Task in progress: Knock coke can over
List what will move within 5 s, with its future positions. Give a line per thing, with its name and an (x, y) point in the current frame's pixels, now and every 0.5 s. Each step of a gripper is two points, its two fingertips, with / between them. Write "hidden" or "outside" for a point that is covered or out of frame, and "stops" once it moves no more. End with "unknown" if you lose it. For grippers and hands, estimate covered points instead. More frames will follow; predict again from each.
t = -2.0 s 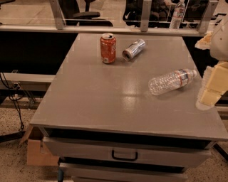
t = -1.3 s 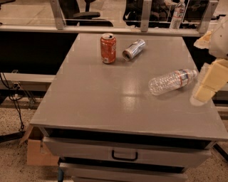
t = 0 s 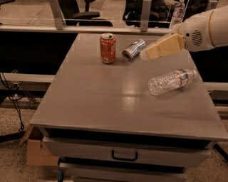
robot gripper: (141, 55)/(173, 27) (136, 55)/(169, 27) (120, 53)/(156, 24) (104, 51)/(139, 26) (90, 50)/(127, 27) (89, 52)/(124, 29) (87, 53)/(120, 31) (91, 50)/(119, 31) (96, 41)/(110, 31) (96, 37)/(107, 29) (95, 36)/(106, 28)

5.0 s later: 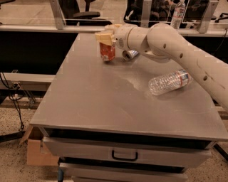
red coke can: (107, 46) (107, 45) (109, 40) (113, 33) (113, 30) (112, 35) (110, 35) (99, 30) (94, 39) (94, 51) (98, 61)
robot gripper: (95, 36)/(106, 28) (95, 36)/(104, 28) (96, 34)/(102, 23) (97, 33)/(100, 18) (98, 35)/(96, 18) (98, 41)/(94, 24) (98, 43)/(92, 27) (89, 42)/(78, 27) (89, 55)/(73, 42) (91, 68)/(74, 57) (95, 77)/(78, 68)

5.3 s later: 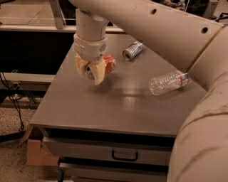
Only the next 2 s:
red coke can: (100, 67) (99, 69) (96, 74) (94, 78) (97, 79)
robot gripper: (97, 84)/(81, 75) (96, 85)/(80, 77) (103, 87)/(74, 72) (113, 89)/(72, 63) (121, 90)/(83, 50)

